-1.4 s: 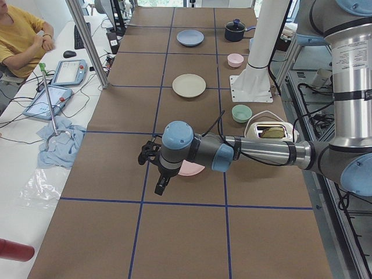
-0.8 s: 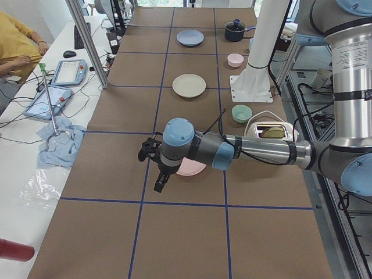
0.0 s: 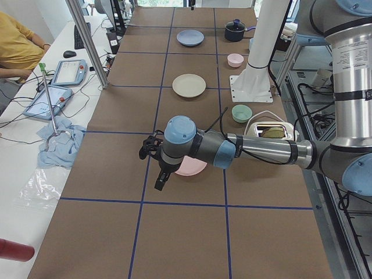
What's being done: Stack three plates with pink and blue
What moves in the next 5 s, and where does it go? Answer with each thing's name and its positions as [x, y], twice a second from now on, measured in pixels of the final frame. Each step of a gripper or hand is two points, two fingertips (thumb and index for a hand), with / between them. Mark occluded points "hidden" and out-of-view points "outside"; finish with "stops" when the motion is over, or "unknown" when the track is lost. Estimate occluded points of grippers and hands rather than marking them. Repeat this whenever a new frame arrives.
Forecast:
pink plate: [189, 157] [189, 157] [189, 157] [189, 157] [189, 157] [189, 157] [189, 157] [189, 157] [189, 153] [188, 148] [188, 139]
robot's left gripper: [160, 186]/[169, 168] [159, 186]/[169, 168] [163, 185]/[172, 167] [173, 178]/[180, 161] [176, 179]/[183, 163] [173, 178]/[181, 163] [174, 177]/[182, 163] [174, 176]/[181, 163] [176, 175]/[181, 166] [179, 171]/[179, 170] [180, 155]/[180, 154]

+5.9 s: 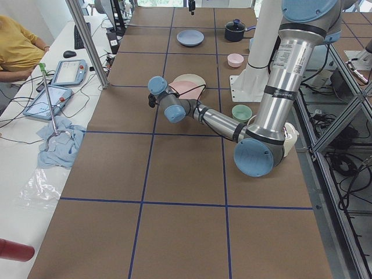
pink plate: [185, 94] [189, 85] [191, 79] [191, 79] [191, 79] [190, 81] [189, 82] stops
robot's left gripper: [178, 111]/[178, 110] [187, 95]/[187, 95] [191, 92]/[191, 91] [191, 90]/[191, 89] [189, 90]/[189, 89] [188, 92]/[188, 91] [189, 93]/[189, 92] [187, 97]/[188, 88] [178, 96]/[179, 87] [172, 100]/[174, 91] [172, 100]/[174, 91]
robot's right gripper: [194, 15]/[191, 12] [193, 15]/[191, 12] [193, 15]/[191, 12] [193, 15]/[191, 12] [193, 15]/[191, 12] [193, 15]/[191, 12] [193, 15]/[191, 12] [193, 15]/[191, 12] [193, 17]/[190, 13] [189, 21]/[188, 17] [187, 26]/[187, 23]

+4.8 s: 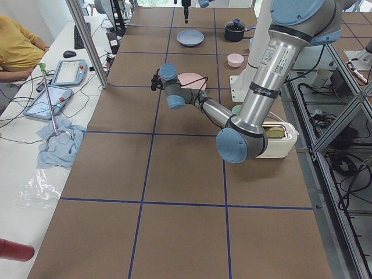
blue plate: [190, 38] [190, 38] [190, 38] [190, 38] [190, 38] [189, 38] [186, 39] [179, 40] [174, 52] [176, 63] [182, 70]
robot's right gripper: [187, 23]/[187, 20] [188, 28]/[188, 25] [190, 31]/[189, 28] [191, 32]/[191, 30] [191, 33]/[191, 32] [191, 33]/[191, 32] [189, 31]/[189, 31] [183, 33]/[183, 33] [178, 48]/[178, 48] [181, 64]/[181, 64] [188, 70]/[188, 70]

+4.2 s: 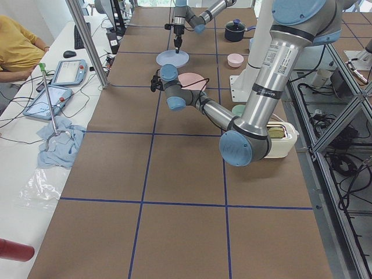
blue plate: [173, 59] [178, 66] [184, 73] [189, 79] [191, 81] [190, 82] stops
robot's left gripper: [171, 102]/[173, 92] [168, 105]/[170, 95] [168, 105]/[170, 96] [168, 105]/[170, 95] [168, 106]/[170, 96] [168, 106]/[170, 96] [168, 106]/[170, 96] [167, 108]/[170, 98] [161, 119]/[165, 109] [154, 141]/[160, 131] [143, 164]/[152, 154]
robot's right gripper: [179, 56]/[179, 56] [184, 68]/[185, 68] [189, 70]/[189, 70] [193, 71]/[193, 71] [194, 72]/[194, 72] [193, 71]/[193, 71] [193, 72]/[194, 71] [189, 64]/[192, 63] [186, 54]/[189, 51] [187, 37]/[188, 34] [190, 25]/[189, 22]

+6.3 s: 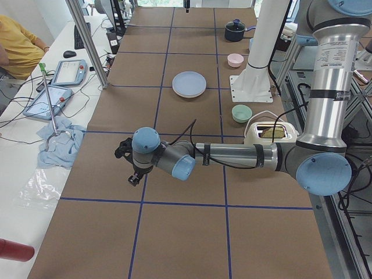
hand on the left: outside outside outside outside [3, 24]/[2, 22] [6, 26]/[7, 26] [8, 28]/[12, 29] [18, 37]/[22, 39] [29, 48]/[33, 50] [35, 55]/[39, 57] [31, 52]/[35, 55]
robot's left gripper: [137, 182]/[147, 171] [134, 185]/[143, 173] [132, 191]/[140, 173] [136, 199]/[142, 179] [134, 193]/[141, 173] [135, 193]/[143, 173] [139, 194]/[147, 176] [139, 195]/[148, 175] [141, 194]/[149, 174] [143, 192]/[151, 172] [143, 191]/[152, 172]

